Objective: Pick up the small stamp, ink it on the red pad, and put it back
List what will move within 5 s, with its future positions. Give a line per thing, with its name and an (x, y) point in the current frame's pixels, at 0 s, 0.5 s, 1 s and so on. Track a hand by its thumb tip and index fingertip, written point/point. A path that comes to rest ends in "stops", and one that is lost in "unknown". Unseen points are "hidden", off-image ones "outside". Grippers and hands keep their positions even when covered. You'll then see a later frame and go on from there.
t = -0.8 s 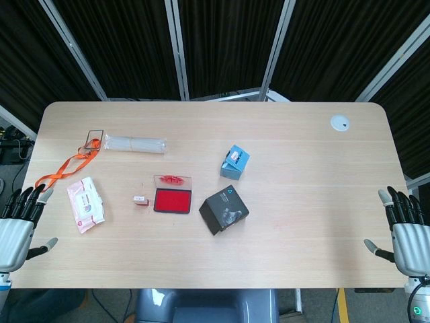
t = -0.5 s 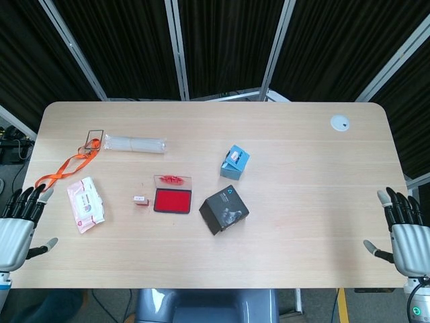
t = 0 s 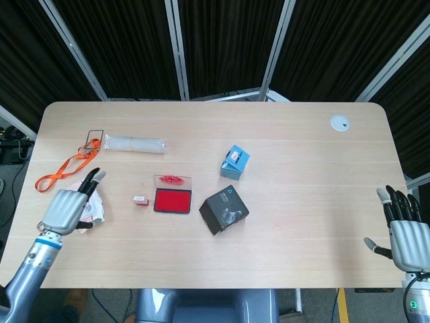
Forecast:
small stamp: (141, 201) (141, 201) (141, 201) (141, 201) (141, 201) (144, 199) (155, 195) (168, 196) (170, 198) (170, 199) (158, 193)
left robot hand: (98, 221)/(104, 173) (121, 212)/(128, 182) (135, 206)/(141, 187) (138, 203)/(142, 190) (139, 202)/(143, 193) (143, 200)/(146, 192) (155, 197)/(158, 189) (168, 198)/(171, 189) (171, 200)/(174, 192) (172, 201)/(174, 192) (160, 195)/(162, 187)
right robot hand: (365, 239)/(378, 190) (369, 239)/(382, 190) (371, 239)/(385, 190) (373, 238)/(388, 189) (374, 237)/(389, 189) (375, 237)/(390, 188) (376, 236)/(393, 187) (379, 235)/(397, 186) stops

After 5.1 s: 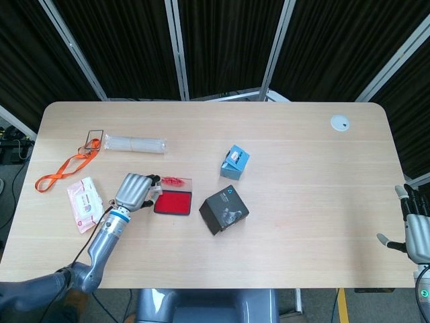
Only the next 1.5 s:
small stamp: (155, 191) (138, 196) (140, 200) (140, 200)
left robot hand: (157, 194)/(159, 185) (138, 198)/(140, 190) (140, 205)/(142, 193) (138, 209)/(142, 182)

